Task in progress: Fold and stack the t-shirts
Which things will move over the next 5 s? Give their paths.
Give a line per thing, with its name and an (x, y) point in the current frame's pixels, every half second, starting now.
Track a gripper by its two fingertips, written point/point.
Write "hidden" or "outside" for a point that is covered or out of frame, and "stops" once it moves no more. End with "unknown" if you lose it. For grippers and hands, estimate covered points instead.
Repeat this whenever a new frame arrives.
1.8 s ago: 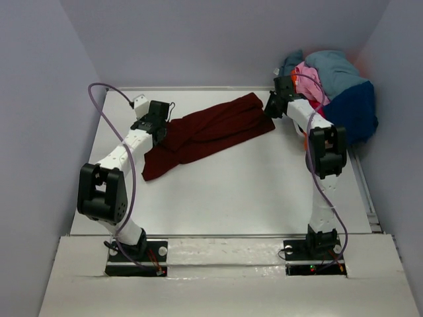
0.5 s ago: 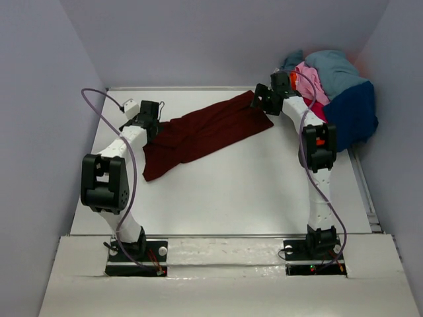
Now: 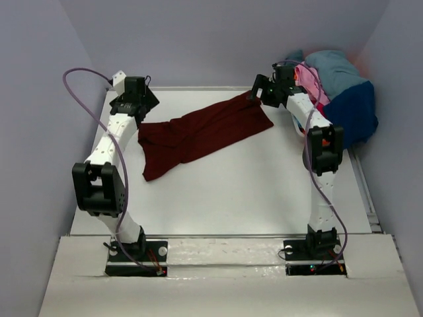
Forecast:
robot's left gripper: (134, 116)/(151, 103) (171, 150)/(184, 136) (173, 154)/(183, 140) (170, 146)/(176, 137) (172, 142)/(172, 142) (158, 124)/(171, 111) (157, 117)/(172, 101) (160, 116)/(180, 110) (167, 135)/(177, 114) (172, 144)/(180, 123) (170, 144)/(178, 124)
robot's right gripper: (247, 98)/(263, 103) (246, 108)/(261, 113) (249, 106)/(264, 110) (249, 109)/(265, 113) (251, 108)/(265, 112) (249, 108)/(265, 111) (237, 95)/(252, 97) (229, 115)/(247, 120) (223, 118)/(234, 107) (226, 129)/(234, 115) (231, 138)/(238, 124)

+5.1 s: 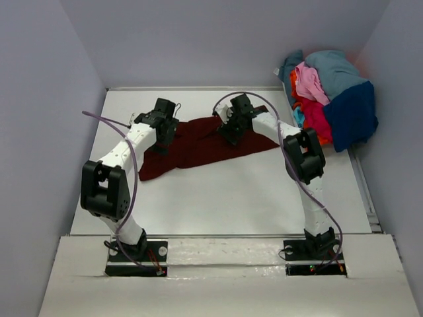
dark red t-shirt: (207, 141) (211, 153) (213, 162) (207, 157) (208, 157) stops
robot's left gripper: (167, 149)/(175, 129) (166, 166)/(173, 149) (167, 142)/(181, 131) (190, 122)/(208, 121) (194, 122)/(212, 122) (152, 71)/(173, 64) (161, 97)/(178, 90) (164, 102)/(180, 95) (166, 108)/(181, 101) (175, 106)/(187, 99) (187, 97)/(190, 96)
robot's right gripper: (228, 143)/(236, 129) (224, 159)/(234, 148) (210, 180)/(221, 169) (195, 184)/(211, 178) (195, 183)/(213, 180) (199, 131)/(221, 127) (217, 107)/(232, 106) (228, 98)/(240, 101) (222, 102)/(228, 103) (231, 102)/(231, 102) (236, 103)/(236, 103)

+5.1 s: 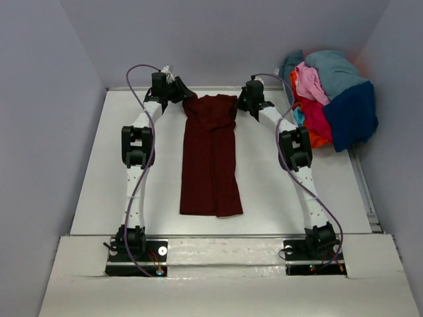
robot's left gripper: (188, 97)/(193, 94) (178, 101)/(192, 95) (165, 96)/(179, 89) (167, 99)/(181, 91) (168, 98)/(183, 90) (169, 98)/(183, 91) (177, 101)/(189, 93) stops
robot's right gripper: (236, 103)/(236, 103) (229, 100)/(244, 103) (225, 90)/(236, 93) (226, 101)/(235, 105) (226, 105)/(233, 109) (228, 104)/(228, 104) (234, 100)/(234, 100) (228, 93)/(233, 95) (227, 102)/(233, 105) (224, 112)/(230, 115) (229, 111)/(229, 111)

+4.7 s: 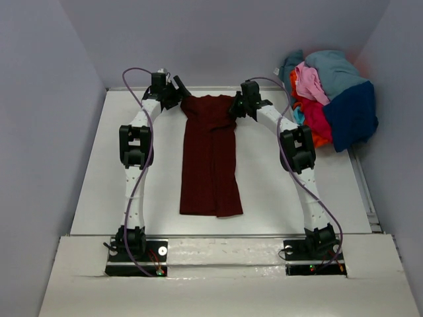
dark red t-shirt: (210, 156) (211, 156) (211, 156) (211, 156) (211, 156) (211, 156) (211, 156) (211, 156) (211, 156) (211, 155) (210, 147)
robot's left gripper: (179, 103)/(191, 95) (179, 103)/(191, 95) (177, 105)/(190, 97) (149, 99)/(167, 90) (172, 171)/(190, 162) (175, 197)/(193, 187) (173, 203)/(190, 194) (175, 204)/(190, 196) (177, 208)/(192, 199) (185, 209)/(186, 209) (186, 180)/(186, 180)
robot's right gripper: (226, 112)/(228, 112) (232, 113)/(232, 113) (231, 107)/(237, 109) (232, 107)/(247, 111) (237, 187)/(251, 189) (245, 207)/(257, 211) (238, 211)/(248, 215) (240, 211)/(240, 211) (241, 211)/(241, 211) (237, 210)/(237, 211) (227, 191)/(227, 191)

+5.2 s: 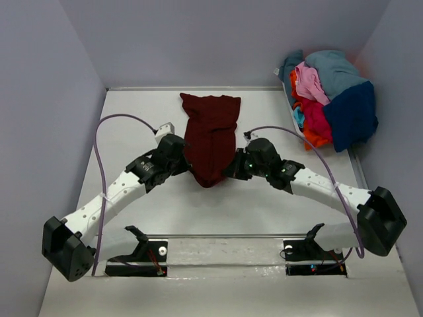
dark red t-shirt: (210, 138) (208, 131) stops
robot's left gripper: (187, 163)/(187, 163) (180, 134)/(180, 134) (184, 123)/(184, 123) (189, 119)/(189, 119) (173, 108)/(192, 103) (184, 118)/(184, 118) (192, 127)/(192, 127) (193, 114)/(193, 114) (177, 91)/(194, 88) (165, 149)/(181, 142) (169, 157)/(182, 152)
robot's right gripper: (222, 173)/(222, 173) (221, 143)/(221, 143) (228, 134)/(228, 134) (226, 133)/(226, 133) (223, 118)/(237, 122) (224, 129)/(224, 129) (218, 141)/(218, 141) (226, 126)/(226, 126) (224, 102)/(228, 102) (225, 149)/(238, 151) (222, 160)/(231, 162)

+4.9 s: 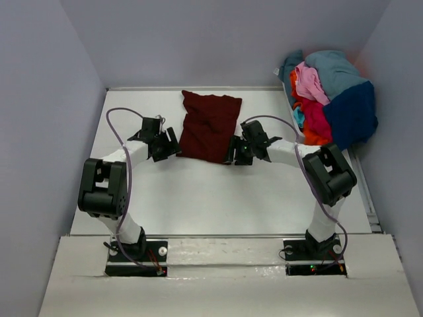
dark red t-shirt: (209, 128) (209, 128) (213, 136) (216, 145) (215, 148) (215, 146) (214, 140) (210, 137) stops
robot's left gripper: (168, 157)/(182, 151) (176, 154)/(179, 153) (183, 161)/(183, 161) (189, 162)/(189, 162) (186, 136)/(186, 136) (183, 122)/(183, 122) (191, 116)/(191, 116) (173, 114)/(189, 107) (189, 109)/(189, 109) (208, 143)/(208, 143) (207, 142)/(207, 142)
robot's right gripper: (223, 162)/(234, 164) (225, 159)/(226, 160) (231, 167)/(232, 167) (242, 170)/(242, 170) (239, 148)/(239, 148) (243, 137)/(243, 137) (246, 129)/(246, 129) (237, 110)/(253, 115) (235, 119)/(235, 119) (229, 132)/(229, 132) (226, 117)/(226, 117)

